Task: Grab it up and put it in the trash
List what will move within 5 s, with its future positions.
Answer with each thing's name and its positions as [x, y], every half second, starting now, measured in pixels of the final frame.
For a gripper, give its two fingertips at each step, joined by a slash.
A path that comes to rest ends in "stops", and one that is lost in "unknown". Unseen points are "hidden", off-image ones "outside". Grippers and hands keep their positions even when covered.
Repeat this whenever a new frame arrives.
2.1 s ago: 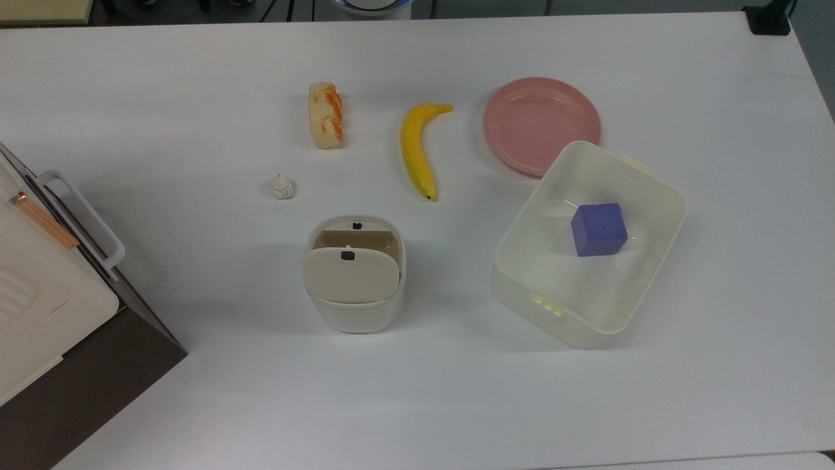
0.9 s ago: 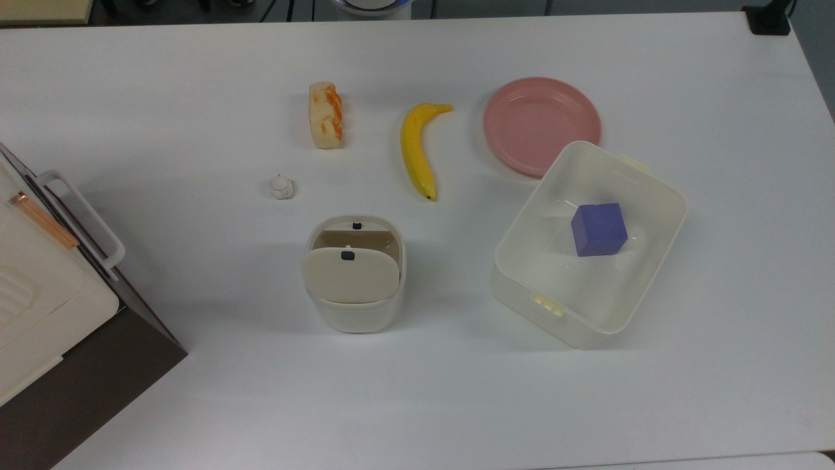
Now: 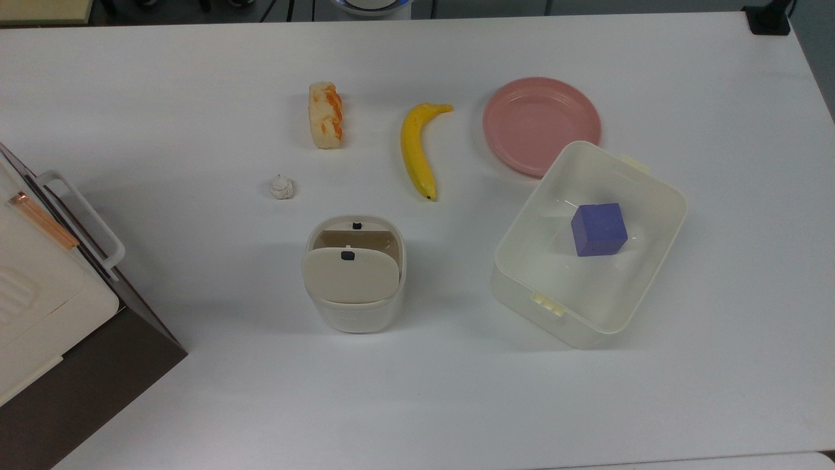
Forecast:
black robot gripper: outside outside outside outside outside outside outside [260, 47]/[334, 51] [236, 78]/[306, 85] [227, 140]/[291, 151] [230, 156]/[286, 167]

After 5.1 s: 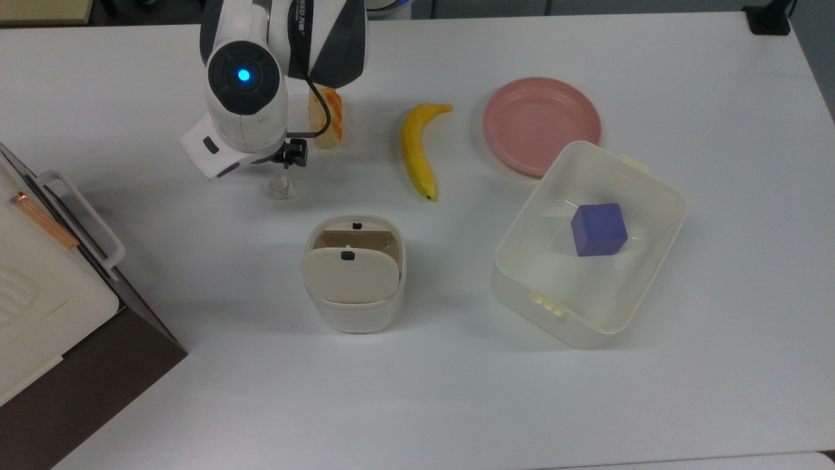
crumpled white paper ball: [282, 187] [282, 187] [282, 187] [283, 191] [284, 199] [308, 215] [349, 240] [348, 256] hidden hidden hidden
black robot gripper: [231, 158]/[286, 170] [249, 180]/[300, 193] [263, 184]/[314, 197] [274, 189]/[295, 197] [272, 200]/[294, 207] [295, 218]/[318, 224] [334, 241]/[362, 248] [314, 242]/[369, 255] [282, 213]/[350, 239] [249, 111]/[320, 146] outside

